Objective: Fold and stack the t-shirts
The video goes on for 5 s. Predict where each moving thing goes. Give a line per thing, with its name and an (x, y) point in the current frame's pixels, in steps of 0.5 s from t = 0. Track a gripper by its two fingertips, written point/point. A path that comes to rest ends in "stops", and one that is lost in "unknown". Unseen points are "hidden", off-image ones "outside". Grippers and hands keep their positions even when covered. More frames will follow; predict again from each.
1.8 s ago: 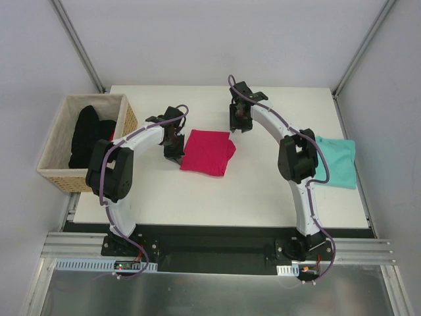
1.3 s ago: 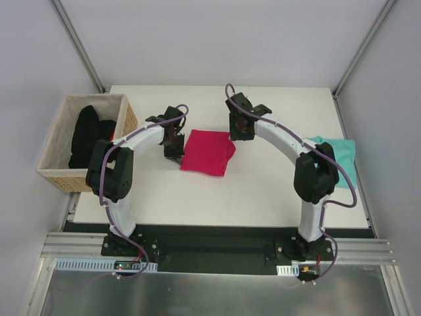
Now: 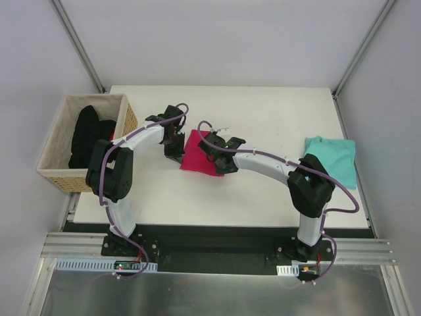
robot's left gripper: (182, 162)/(182, 161) (182, 162)/(182, 161) (182, 162)/(182, 161) (182, 162)/(182, 162) (182, 162)/(182, 162) (182, 161)/(182, 161) (181, 161)/(181, 161) (178, 161)/(184, 161) (177, 161)/(185, 160) (175, 149)/(184, 148) (173, 144)/(182, 143)
robot's right gripper: (223, 171)/(230, 170) (219, 171)/(225, 170) (218, 173)/(225, 172) (222, 172)/(223, 172) (222, 174)/(224, 173) (223, 174)/(223, 174) (226, 172)/(226, 172) (228, 172)/(229, 171) (229, 159)/(231, 159) (220, 144)/(220, 144) (216, 144)/(216, 144)

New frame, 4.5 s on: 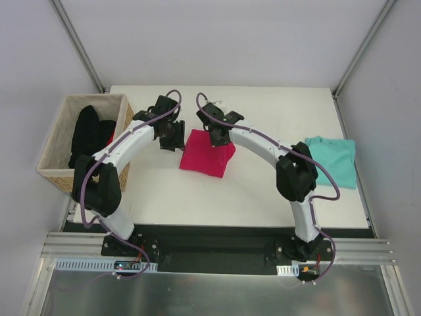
robot's left gripper: (175, 149)/(184, 149) (173, 144)/(182, 143) (172, 145)/(182, 145) (171, 146)/(181, 146) (171, 146)/(181, 146) (170, 149)/(180, 148) (164, 144)/(182, 143) (164, 149)/(182, 148) (165, 149)/(184, 147) (177, 142)/(193, 140) (194, 148)/(209, 148)
robot's right gripper: (221, 143)/(221, 143) (216, 144)/(216, 144) (217, 151)/(217, 151) (218, 152)/(218, 152) (222, 138)/(225, 138) (229, 136)/(232, 136) (236, 139)/(241, 139) (234, 137)/(246, 137) (252, 125)/(264, 126) (277, 122)/(287, 125) (297, 129)/(307, 133)

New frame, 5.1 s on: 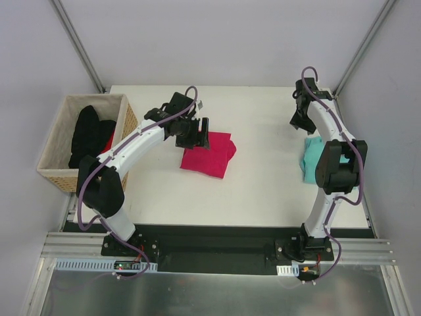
robot's left gripper: (194, 147)/(210, 148) (191, 144)/(207, 145) (189, 144)/(206, 144) (186, 142)/(202, 142) (185, 140)/(201, 140) (184, 140)/(200, 139) (182, 140)/(198, 139) (180, 139)/(196, 138) (177, 139)/(192, 138) (173, 138)/(189, 136) (168, 137)/(184, 134)
robot's right gripper: (299, 129)/(309, 133) (299, 130)/(308, 134) (304, 129)/(314, 134) (317, 129)/(317, 129) (316, 145)/(316, 145) (323, 149)/(323, 149) (323, 150)/(323, 150) (323, 152)/(323, 152) (326, 156)/(326, 156) stops

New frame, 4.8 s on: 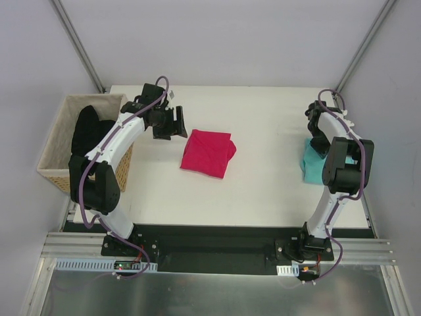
teal folded t-shirt: (330, 163) (330, 163) (330, 163) (330, 163) (329, 163) (327, 163) (323, 162) (316, 161) (307, 158) (297, 155) (289, 154)
robot's left gripper: (171, 137)/(187, 135) (167, 137)/(183, 135) (167, 138)/(183, 135) (167, 137)/(182, 135) (166, 138)/(182, 135) (165, 139)/(181, 136) stops
robot's right gripper: (325, 158)/(325, 158) (324, 158)/(324, 158) (322, 157)/(322, 157) (320, 157)/(320, 157) (319, 159)/(319, 159) (317, 163)/(317, 163) (313, 163)/(313, 163) (306, 159)/(306, 159) (298, 156)/(298, 156) (286, 154)/(286, 154) (277, 153)/(277, 153)

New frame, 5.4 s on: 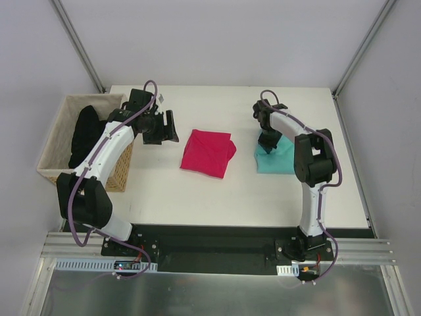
teal folded t-shirt: (282, 152) (277, 152) (273, 152) (270, 151) stops
robot's left gripper: (162, 142)/(178, 139) (161, 144)/(177, 142) (160, 144)/(176, 141) (160, 144)/(177, 141) (174, 147)/(189, 146) (198, 149)/(213, 150) (219, 153)/(233, 156) (224, 158)/(238, 160) (232, 161)/(246, 163) (234, 168)/(247, 171) (236, 167)/(248, 170)
robot's right gripper: (269, 152)/(269, 152) (262, 154)/(262, 154) (259, 153)/(259, 153) (256, 150)/(259, 151) (265, 131)/(273, 134) (290, 124)/(301, 128) (292, 118)/(305, 123) (297, 120)/(309, 125) (293, 121)/(305, 127) (292, 121)/(303, 126) (290, 121)/(302, 126)

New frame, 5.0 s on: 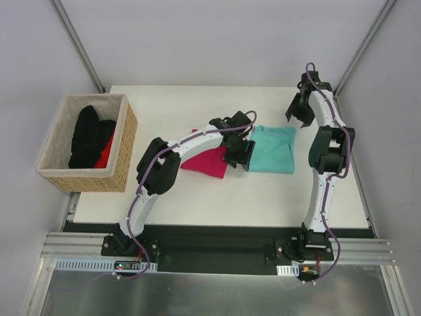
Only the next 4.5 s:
robot's left gripper: (237, 167)/(248, 170) (240, 167)/(251, 170) (242, 167)/(253, 170) (242, 168)/(253, 171) (244, 169)/(253, 171) (246, 169)/(251, 170) stops
robot's right gripper: (290, 121)/(302, 127) (289, 125)/(300, 130) (289, 125)/(300, 130) (289, 125)/(300, 130) (289, 125)/(300, 130) (289, 125)/(300, 130) (289, 125)/(300, 130) (288, 124)/(300, 130) (287, 128)/(298, 133) (291, 131)/(291, 131)

